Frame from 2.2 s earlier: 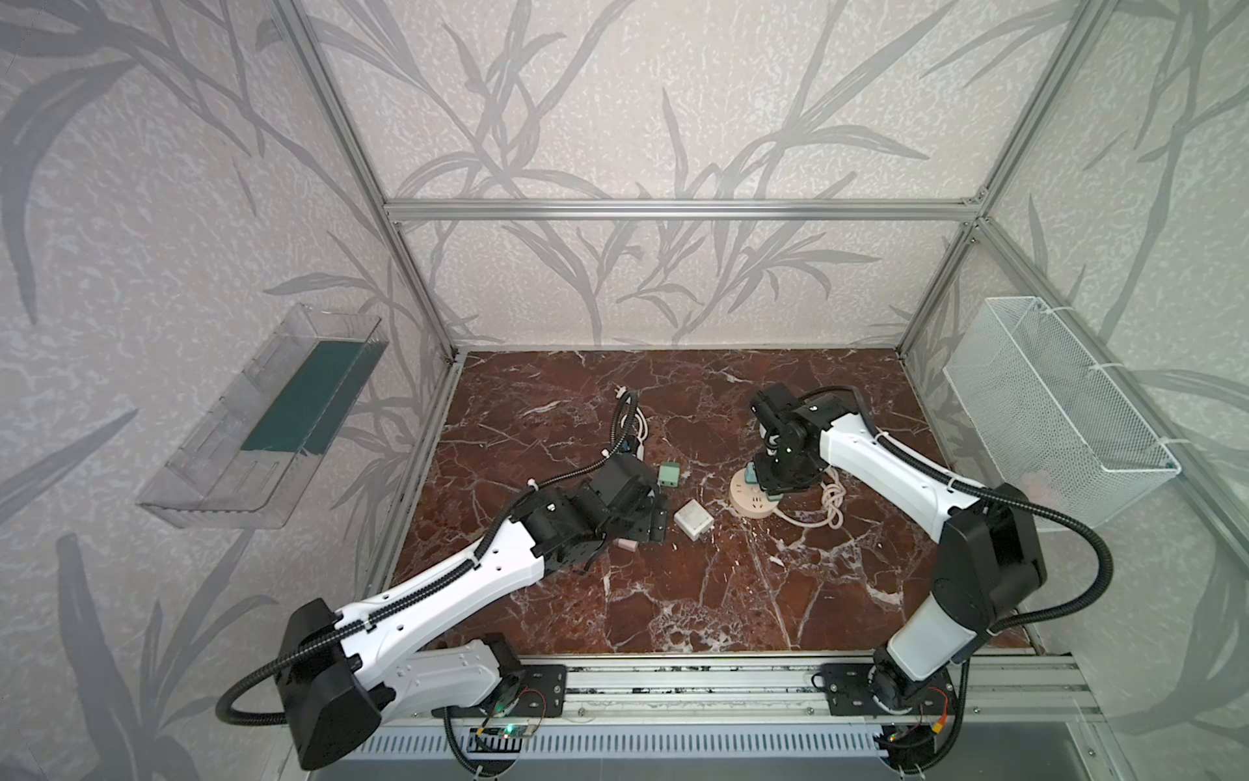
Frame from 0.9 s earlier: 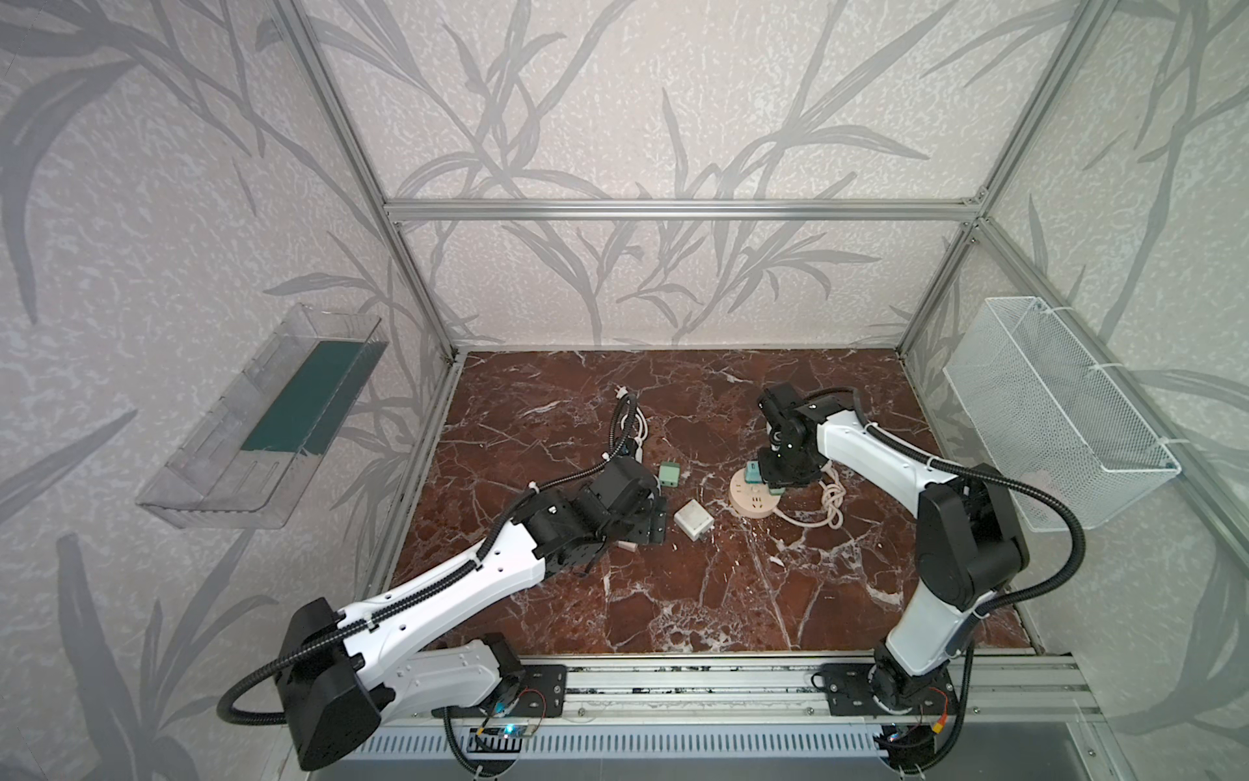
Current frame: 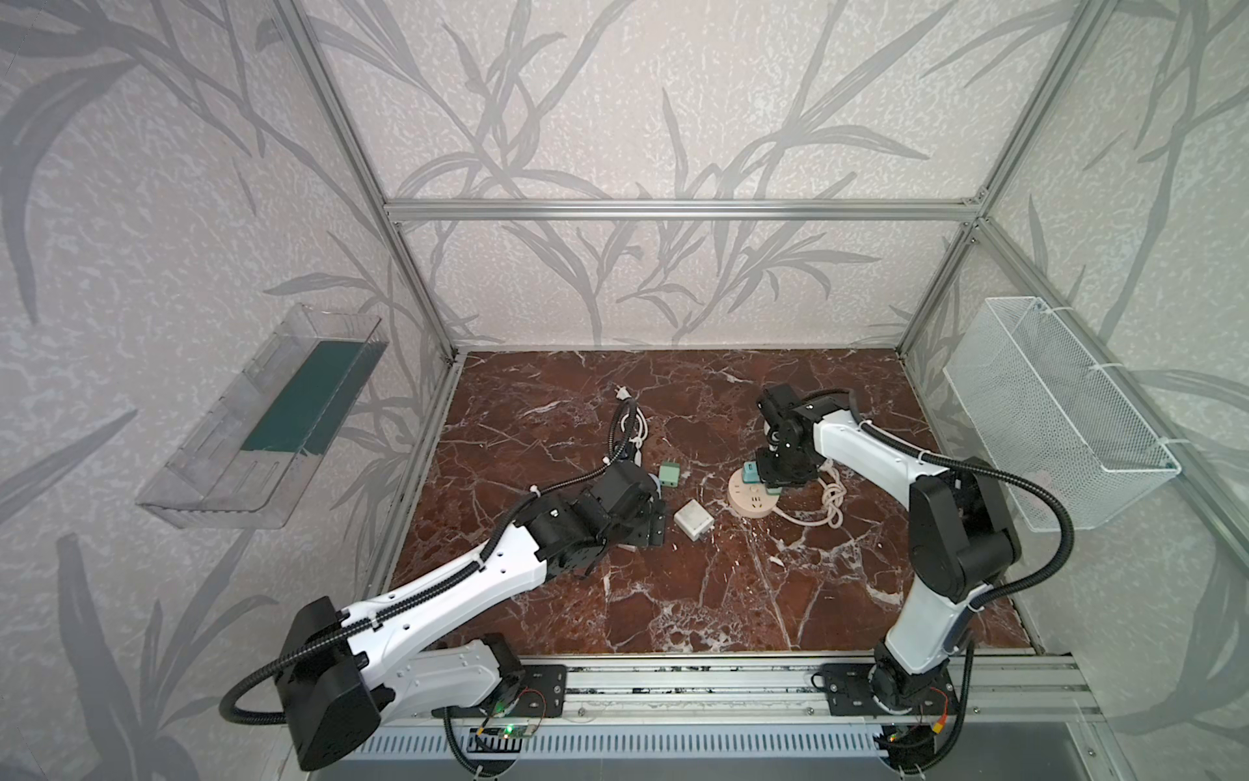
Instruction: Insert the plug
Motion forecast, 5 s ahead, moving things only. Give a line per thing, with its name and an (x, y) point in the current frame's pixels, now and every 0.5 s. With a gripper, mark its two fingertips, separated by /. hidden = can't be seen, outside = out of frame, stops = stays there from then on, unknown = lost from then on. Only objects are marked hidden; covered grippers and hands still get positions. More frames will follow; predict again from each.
robot's left gripper: (617, 509)/(664, 515) (617, 511)/(664, 517) (616, 516)/(662, 521) (604, 517)/(655, 521) (605, 509)/(656, 513) (610, 508)/(661, 514) (610, 505)/(660, 512) (605, 508)/(655, 515) (595, 527)/(645, 534) (614, 523)/(644, 531) (617, 527)/(644, 532)
robot's right gripper: (768, 483)/(779, 483) (768, 484)/(779, 483) (766, 491)/(777, 490) (766, 491)/(777, 490) (764, 487)/(777, 487) (762, 494)/(780, 495) (765, 480)/(779, 481) (727, 514)/(741, 512) (709, 528)/(724, 525) stops

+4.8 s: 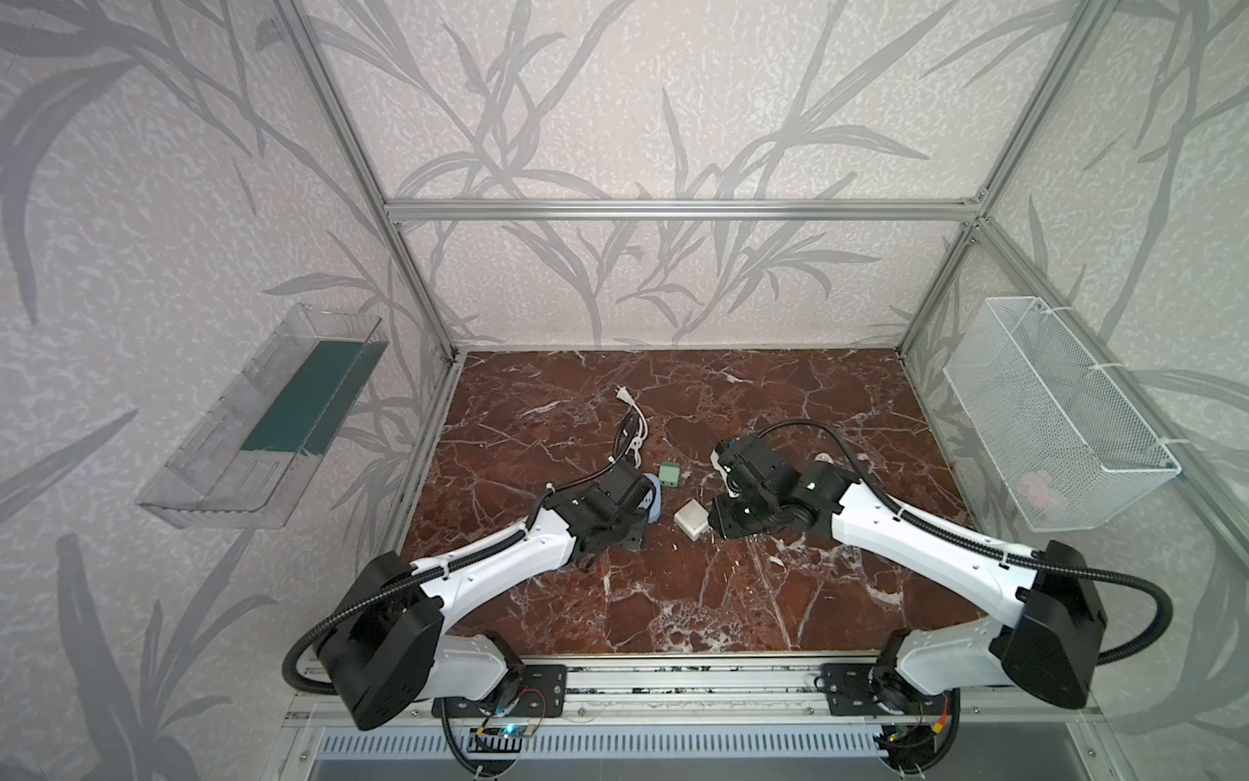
robot's left gripper: (615, 522)/(644, 528) (621, 531)/(649, 536) (630, 541)/(658, 544) (624, 537)/(659, 542) (622, 520)/(659, 532) (634, 525)/(668, 536) (633, 536)/(667, 546) (633, 539)/(662, 549) (633, 544)/(659, 552) (640, 547)/(653, 551) (645, 534)/(655, 538)

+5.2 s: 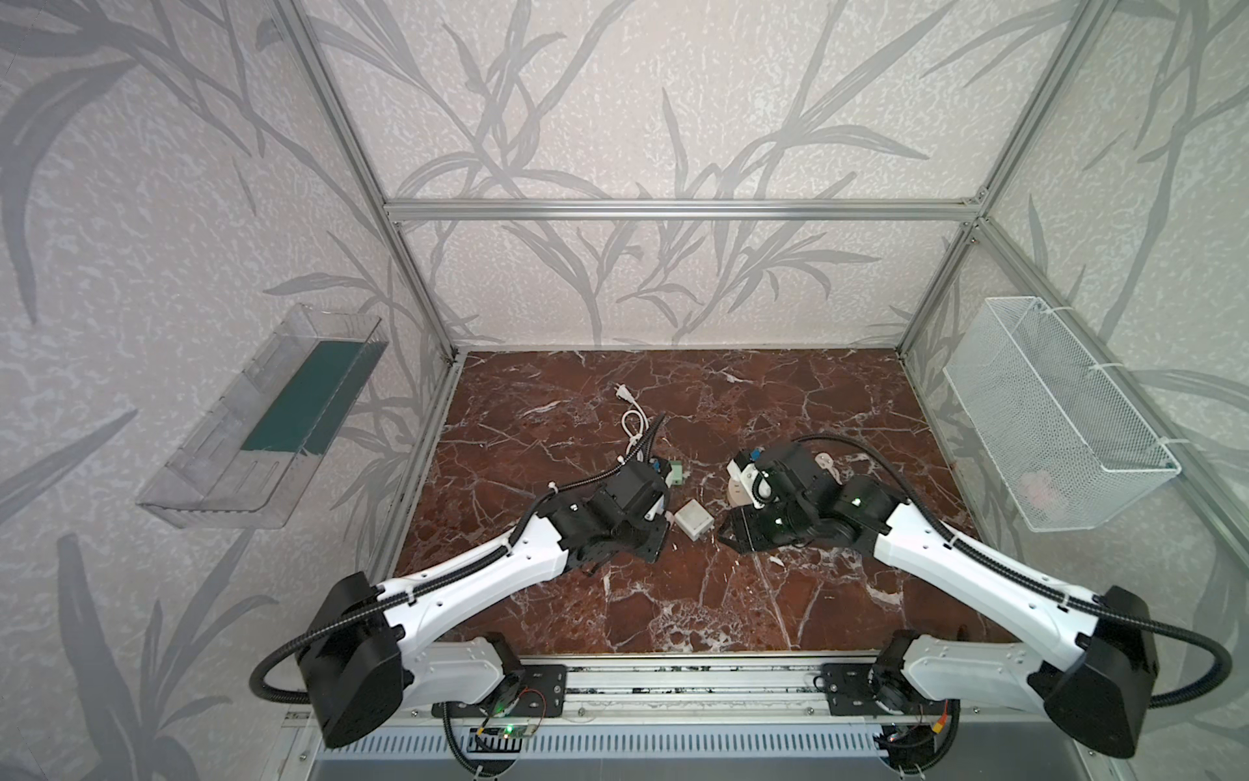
robot's left gripper: (656, 529)/(666, 535) (669, 538)/(680, 547) (677, 548)/(687, 559) (679, 550)/(689, 561) (681, 548)/(691, 559) (683, 546)/(693, 557) (664, 509)/(706, 548) (615, 481)/(665, 494) (622, 488)/(671, 498) (621, 499)/(667, 507) (617, 507)/(661, 512)
robot's right gripper: (719, 537)/(737, 533) (708, 537)/(726, 539) (690, 529)/(703, 534) (686, 537)/(697, 543) (684, 537)/(693, 542) (685, 538)/(692, 541) (692, 524)/(699, 528) (718, 492)/(728, 494) (740, 466)/(751, 467) (741, 471)/(753, 471) (736, 478)/(747, 478)

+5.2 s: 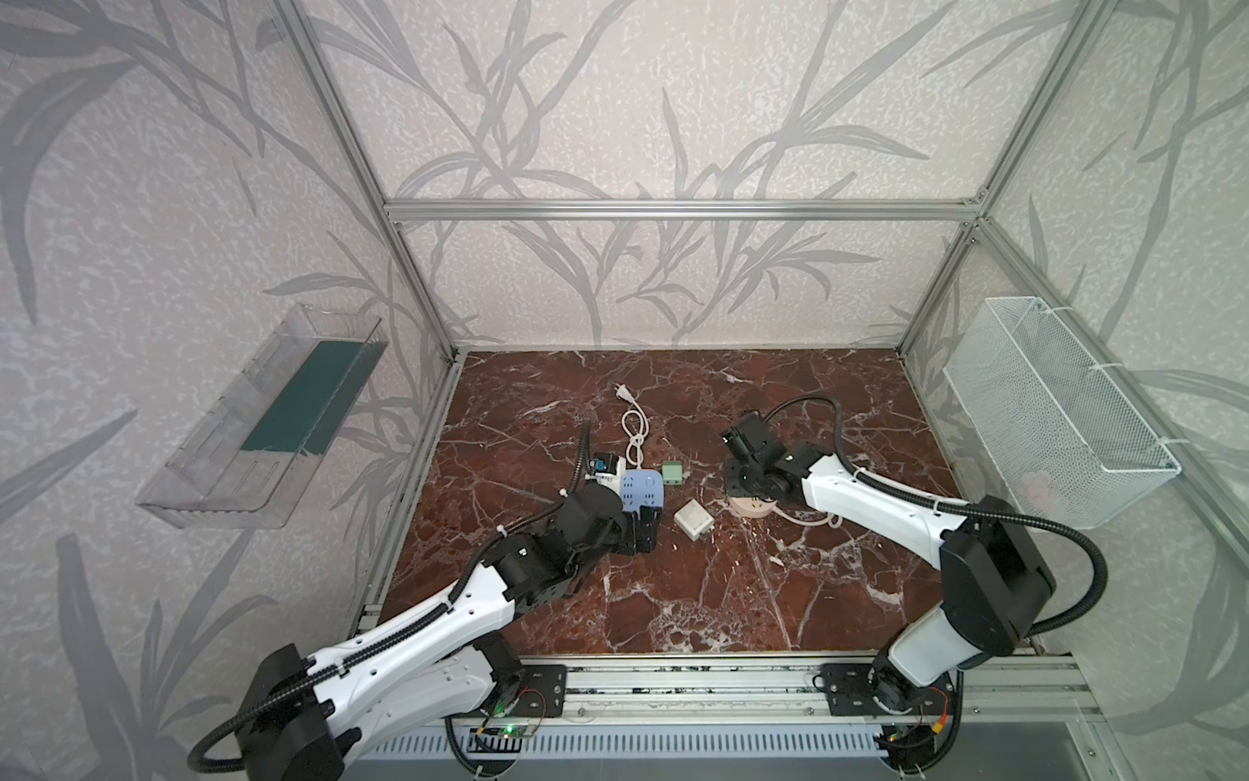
robot's right gripper: (734, 476)/(746, 476) (733, 474)/(745, 473) (733, 474)/(745, 473) (733, 477)/(744, 476) (733, 485)/(745, 484) (735, 489)/(746, 489) (729, 490)/(741, 490) (725, 484)/(736, 484) (726, 494)/(738, 493) (732, 515)/(748, 513) (737, 513)/(757, 510)

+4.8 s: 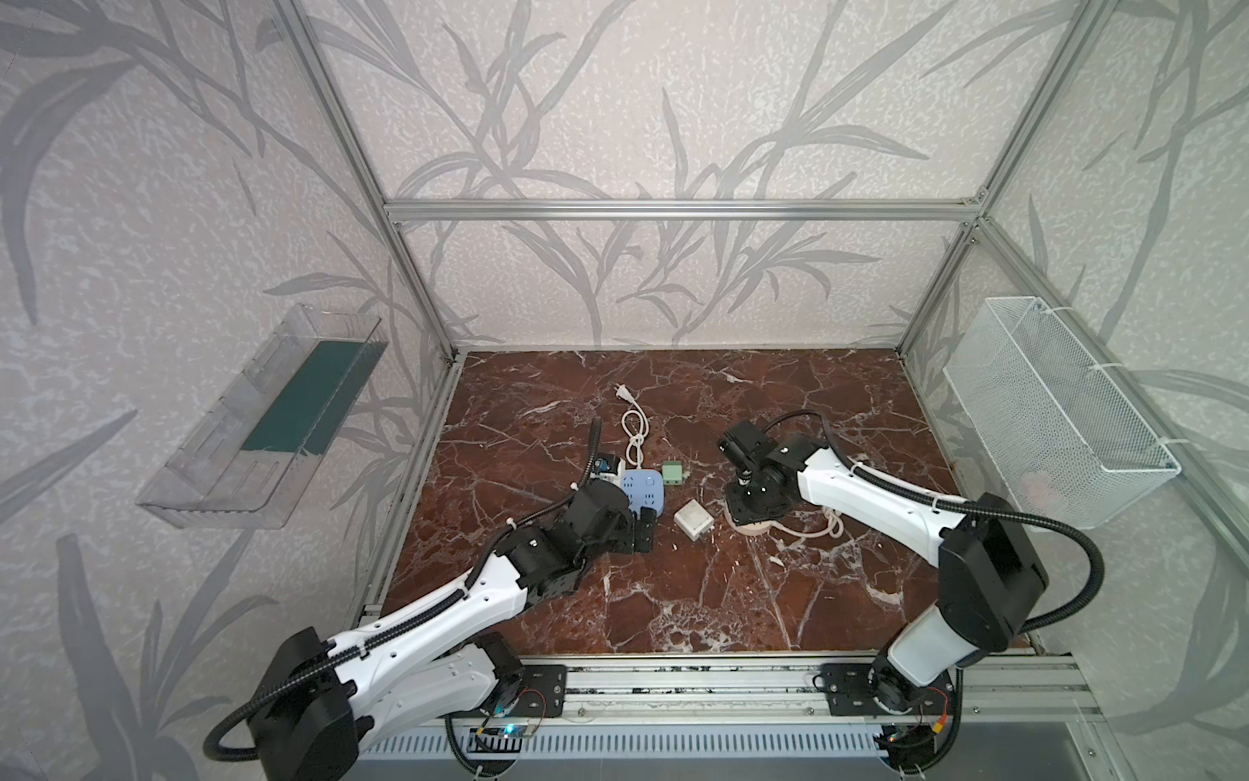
robot's left gripper: (606, 508)/(655, 514) (607, 504)/(655, 511) (608, 506)/(656, 512) (608, 504)/(655, 510) (608, 505)/(655, 511) (607, 510)/(654, 515) (613, 495)/(660, 500) (638, 488)/(678, 492) (662, 458)/(692, 463) (650, 455)/(676, 458) (660, 461)/(685, 463)
robot's right gripper: (736, 514)/(754, 511) (742, 508)/(760, 506) (776, 484)/(782, 483) (772, 492)/(774, 492) (769, 493)/(771, 493) (766, 495)/(767, 495) (757, 485)/(760, 485) (751, 528)/(754, 528) stops

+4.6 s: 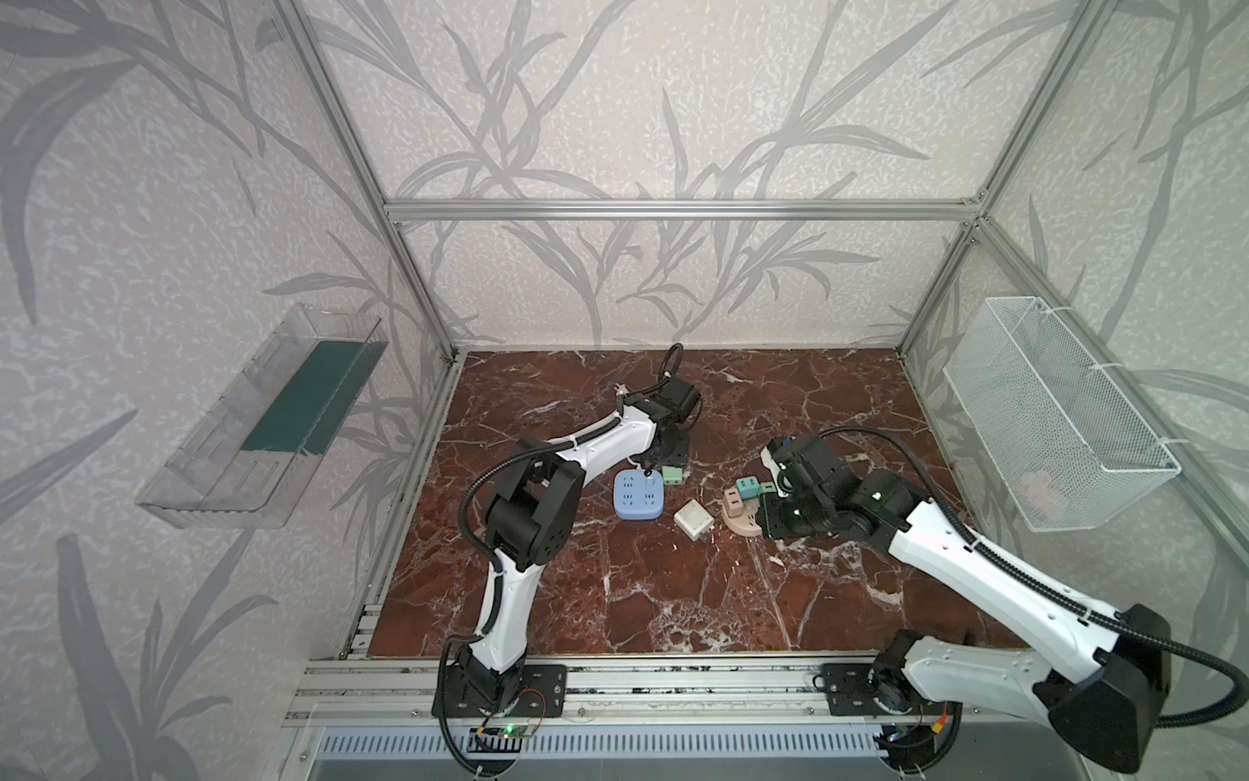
light green plug adapter: (671, 473) (671, 473) (671, 475) (671, 476) hidden hidden (652, 433) (647, 411) (656, 408) stops
robot's left gripper: (652, 455)/(678, 457) (662, 461)/(686, 463) (664, 468)/(685, 470) (667, 471)/(684, 472) (669, 466)/(684, 468) (673, 416)/(689, 414) (644, 430)/(650, 418) (644, 410)/(644, 398) (653, 404)/(653, 393) (656, 405)/(657, 396) (656, 410)/(659, 401)
robot's right gripper: (755, 520)/(759, 520) (756, 521)/(760, 521) (756, 523)/(759, 523) (755, 525)/(759, 524) (755, 524)/(759, 524) (748, 516)/(754, 515) (703, 475)/(720, 478) (675, 444)/(687, 456) (677, 409)/(681, 428) stops

